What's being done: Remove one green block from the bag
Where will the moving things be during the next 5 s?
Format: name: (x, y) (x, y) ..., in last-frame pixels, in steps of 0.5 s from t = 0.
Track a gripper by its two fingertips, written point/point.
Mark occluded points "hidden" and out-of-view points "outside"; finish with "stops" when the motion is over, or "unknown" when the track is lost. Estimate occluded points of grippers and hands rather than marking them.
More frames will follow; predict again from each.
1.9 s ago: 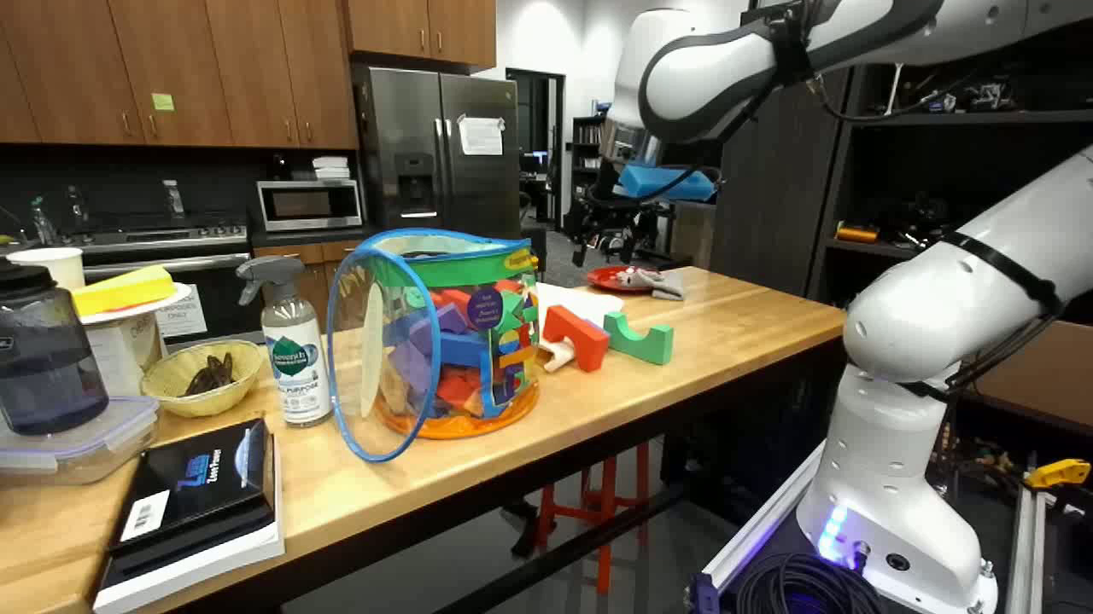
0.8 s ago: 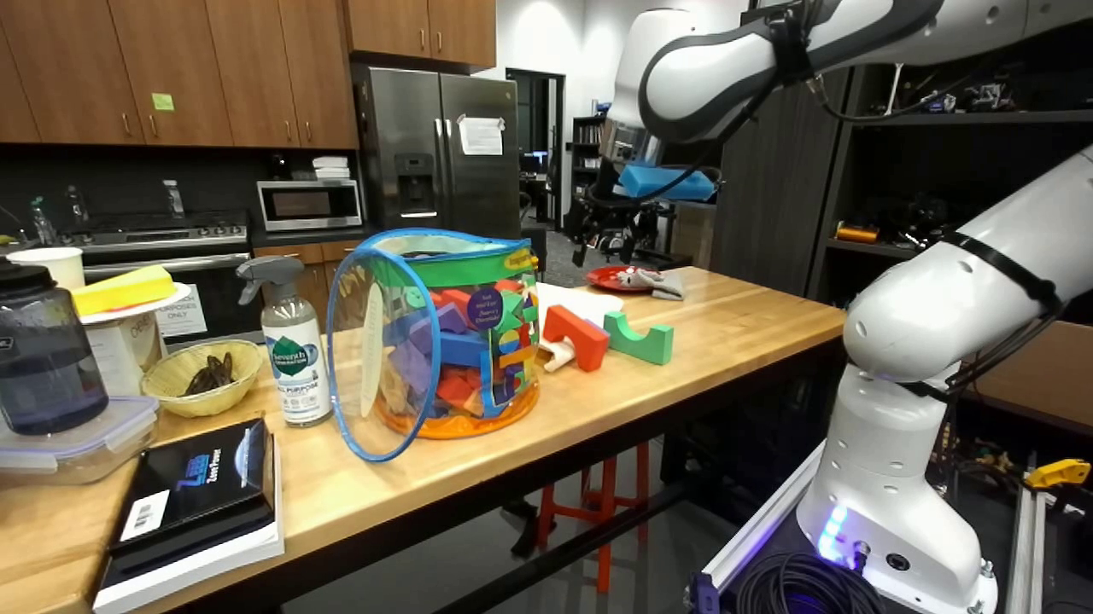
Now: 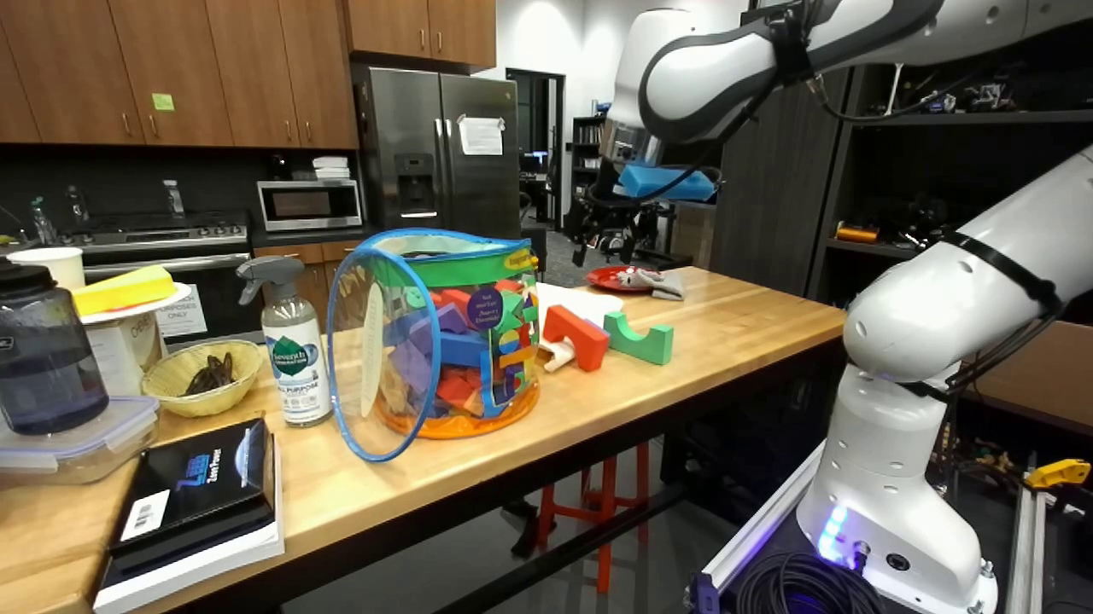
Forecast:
gripper: (621, 264)/(578, 267) (621, 262)/(578, 264) (610, 232)/(568, 232) (564, 222)/(524, 222) (510, 213)/(474, 216) (457, 230)/(421, 238) (440, 256)/(404, 266) (436, 276)/(401, 288) (427, 287)/(391, 300) (438, 299)/(404, 315) (442, 296)/(409, 312)

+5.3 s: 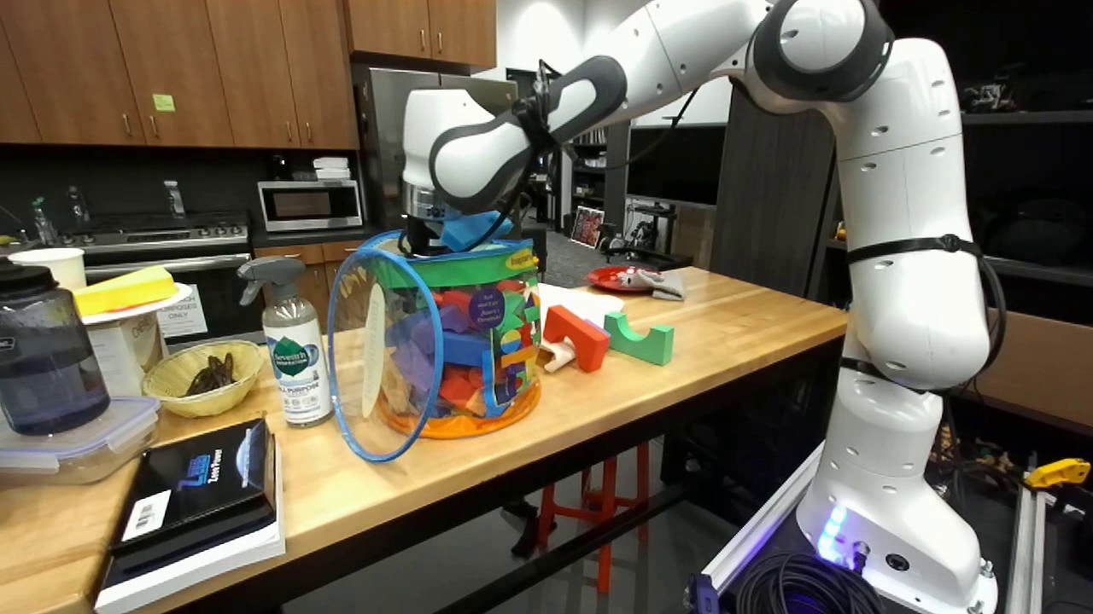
green cylinder block: hidden hidden hidden (415, 312) (427, 275) (442, 229) (463, 185) (491, 162) (532, 163) (568, 185) (595, 216)
gripper: (445, 294)/(411, 312) (436, 297)/(413, 311) (431, 297)/(415, 306) (436, 287)/(421, 295) (445, 255)/(429, 262) (456, 206)/(440, 212) (479, 165)/(462, 169) (504, 140)/(487, 143) (544, 147)/(528, 150) (596, 158)/(580, 162) (618, 197)/(603, 202)

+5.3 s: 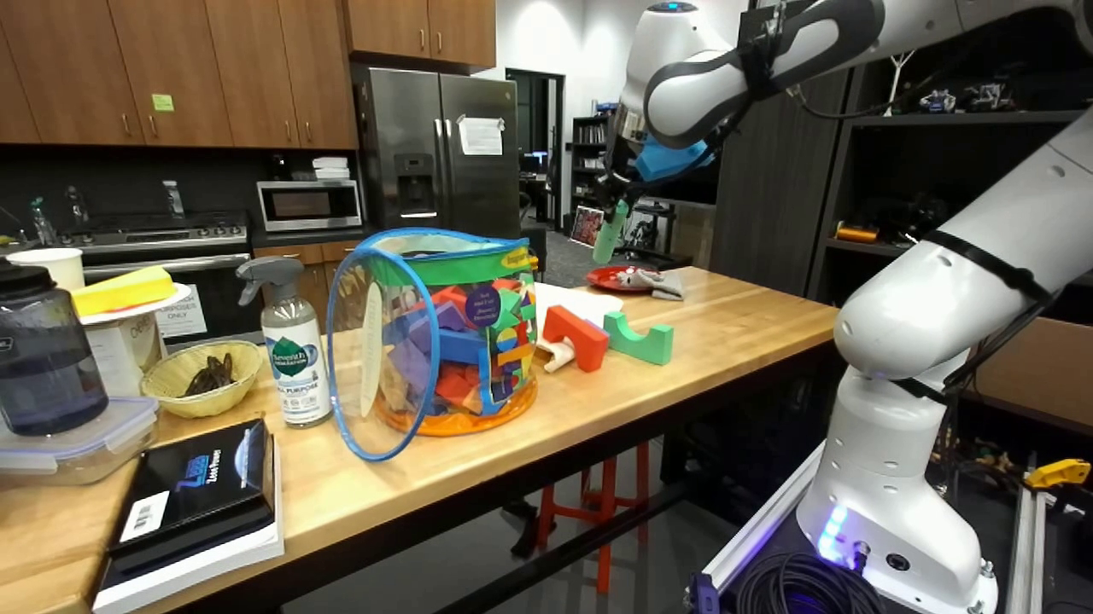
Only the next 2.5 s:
green cylinder block: (610, 232) (605, 248) (601, 264) (589, 273) (578, 277) (572, 276)
gripper: (623, 216)/(608, 221) (624, 242)/(609, 248) (613, 251)/(599, 257) (601, 262)/(587, 267) (589, 267)/(577, 273) (582, 264)/(568, 270)

